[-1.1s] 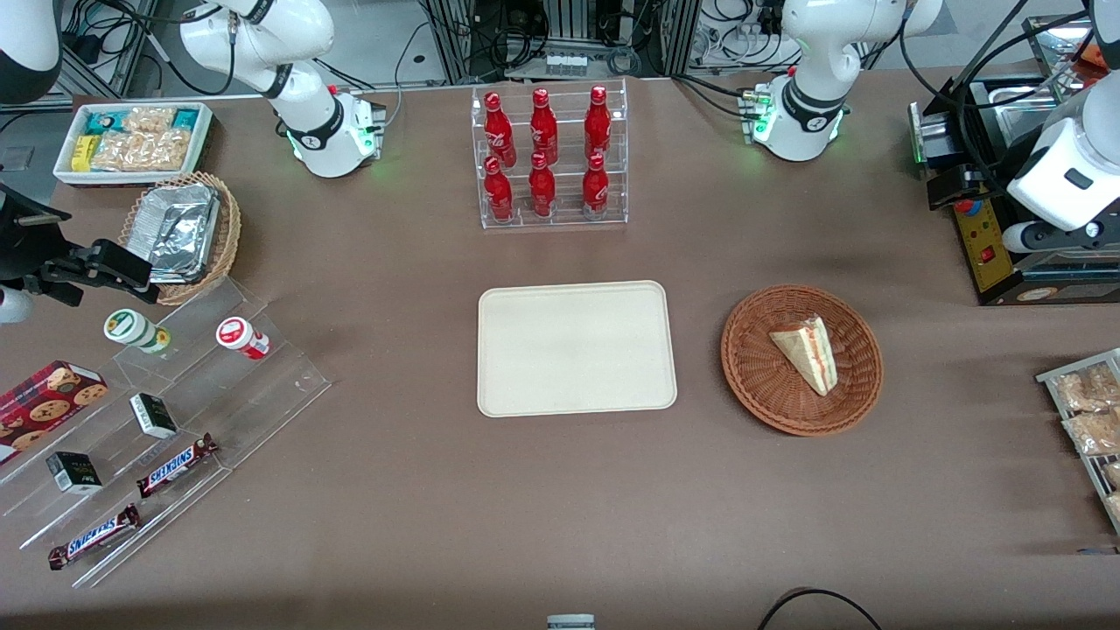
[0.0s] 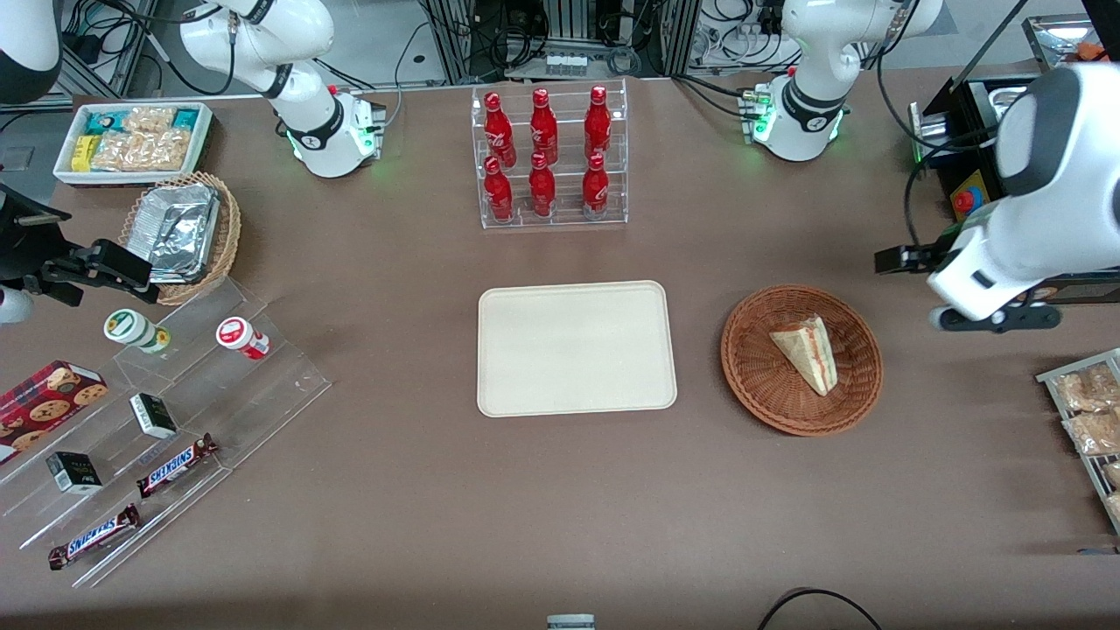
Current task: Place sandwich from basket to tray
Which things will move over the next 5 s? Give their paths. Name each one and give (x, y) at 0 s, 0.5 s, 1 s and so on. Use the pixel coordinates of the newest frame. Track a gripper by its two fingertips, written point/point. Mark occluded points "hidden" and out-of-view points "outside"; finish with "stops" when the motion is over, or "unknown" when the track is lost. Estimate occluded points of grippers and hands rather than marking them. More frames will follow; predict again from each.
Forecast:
triangular sandwich: (807, 353) (807, 353) (807, 353) (807, 353) (807, 353) (807, 353) (807, 353) (795, 343) (741, 333) (655, 336) (596, 342)
gripper: (883, 268)/(949, 265) (837, 304)/(893, 303) (822, 314)/(873, 305) (804, 333)/(845, 306) (795, 342)/(831, 312) (791, 347)/(826, 318) (799, 343)/(814, 328) (801, 321)/(808, 316) (732, 301)/(739, 298) (647, 302)/(655, 300) (589, 310)/(596, 308)

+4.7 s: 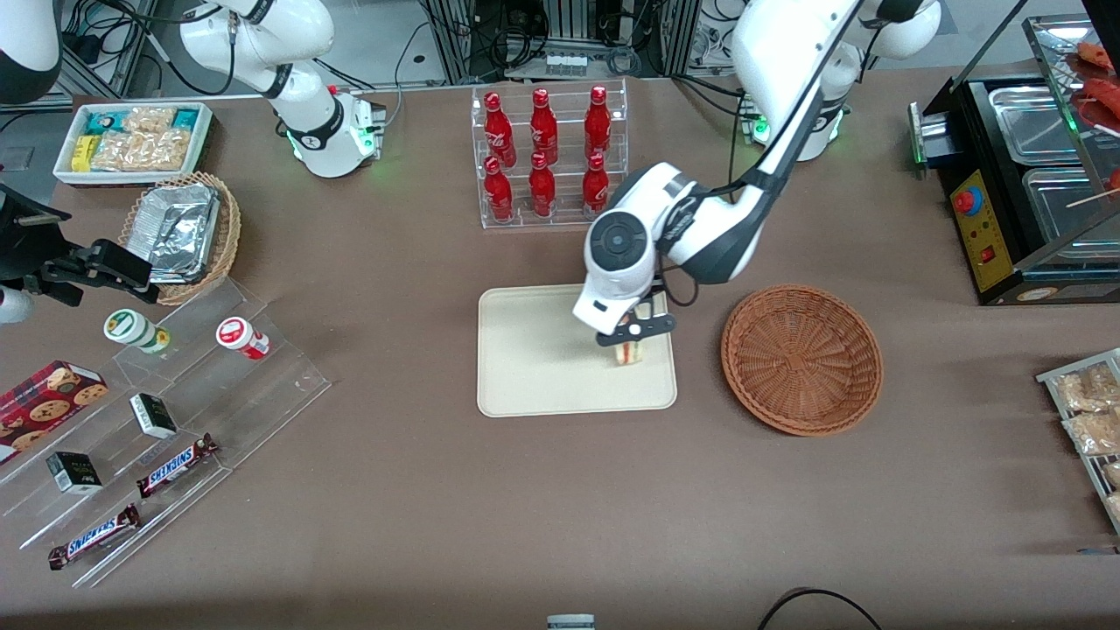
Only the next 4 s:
triangular sandwich: (627, 338) (584, 343) stops
gripper: (624, 304)/(631, 303) (579, 313)/(586, 312) (571, 318)/(578, 316) (574, 320)/(581, 318) (558, 327)/(587, 319) (575, 314)/(625, 297) (653, 326)/(707, 309) (744, 311)/(803, 301) (834, 249)/(898, 249)

